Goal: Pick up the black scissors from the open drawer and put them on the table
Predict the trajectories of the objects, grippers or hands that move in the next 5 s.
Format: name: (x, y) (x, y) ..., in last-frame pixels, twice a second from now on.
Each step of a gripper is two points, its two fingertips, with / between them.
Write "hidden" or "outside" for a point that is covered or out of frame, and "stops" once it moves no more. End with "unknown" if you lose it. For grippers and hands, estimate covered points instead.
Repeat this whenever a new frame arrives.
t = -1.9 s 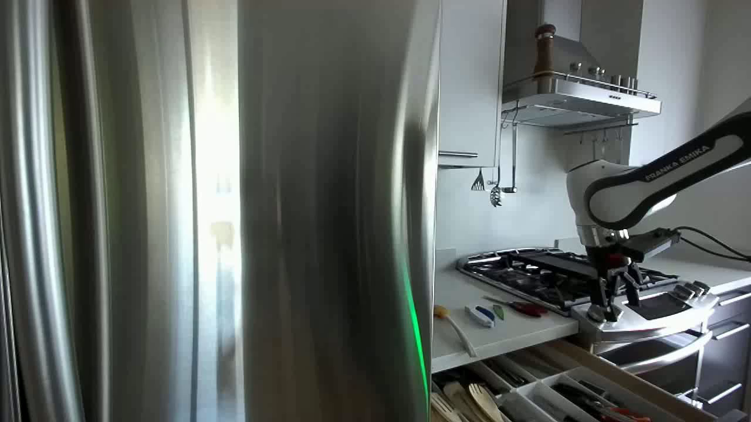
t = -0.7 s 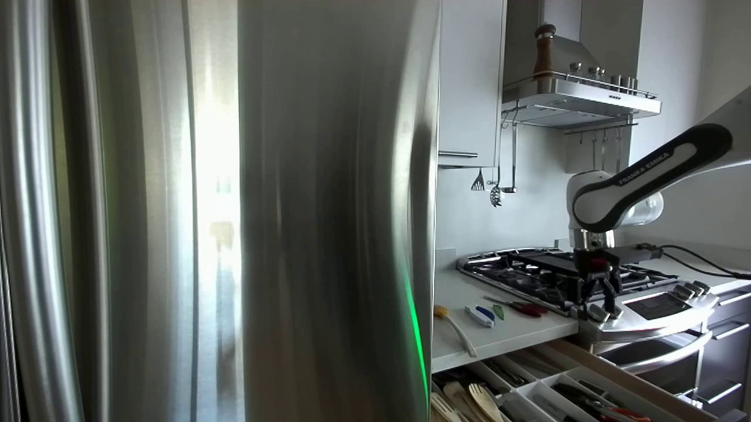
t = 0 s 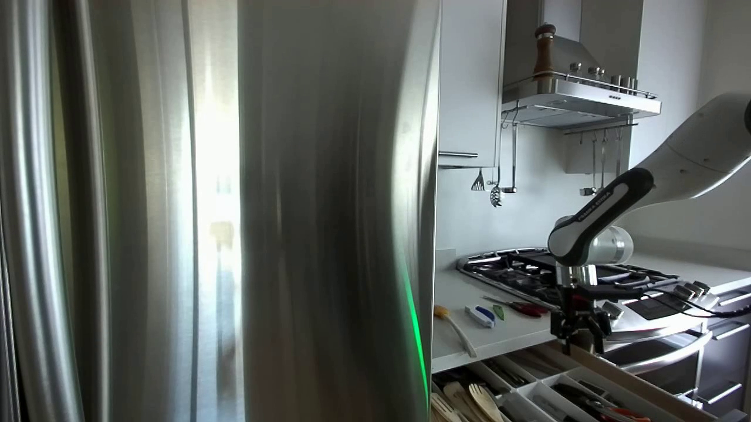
gripper: (598, 353)/(569, 355) (597, 352)/(566, 354) (596, 364)/(564, 367) (598, 372)/(569, 380) (587, 379)/(568, 385) (581, 383)/(568, 388) (579, 385)/(566, 390) (578, 389)/(565, 395) stops

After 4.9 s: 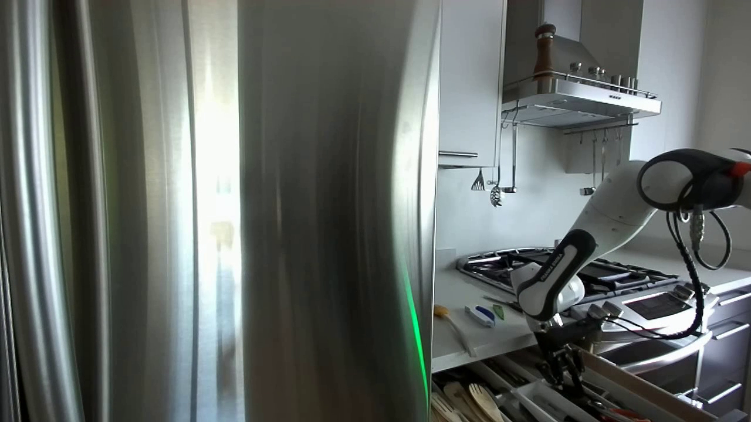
black-handled scissors: (590, 403) (592, 398) (595, 390) (597, 381) (596, 364) (577, 332) (559, 300) (543, 284) (536, 279) (518, 271) (489, 278)
gripper: (580, 391)/(568, 397) (585, 383)/(574, 388) (583, 369)/(571, 374) (583, 353)/(571, 357) (583, 333)/(571, 337) (574, 306)/(563, 309) (551, 275)/(540, 278) (527, 256)/(517, 259) (526, 257)/(516, 260) (508, 247)/(499, 250) (481, 258)/(470, 260)

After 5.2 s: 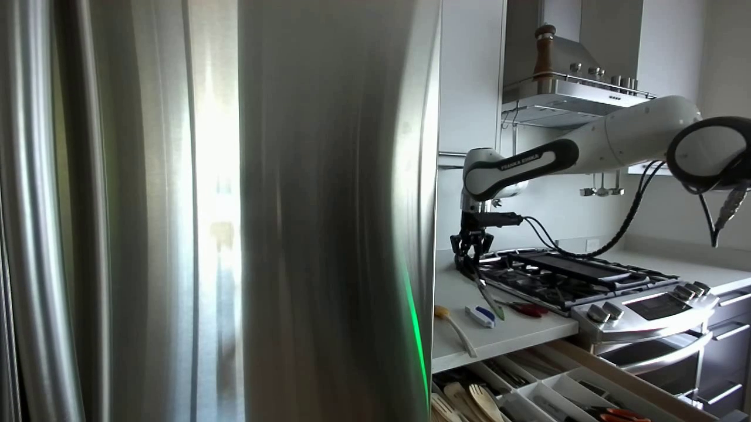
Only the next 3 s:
black-handled scissors: (478, 284) (471, 296) (467, 303) (463, 308) stops
gripper: (476, 266)/(464, 267) (474, 284)/(462, 285) (473, 288)/(460, 288) (472, 288)/(460, 289) (475, 284)/(451, 285) (474, 271)/(451, 276) (484, 252)/(466, 261)

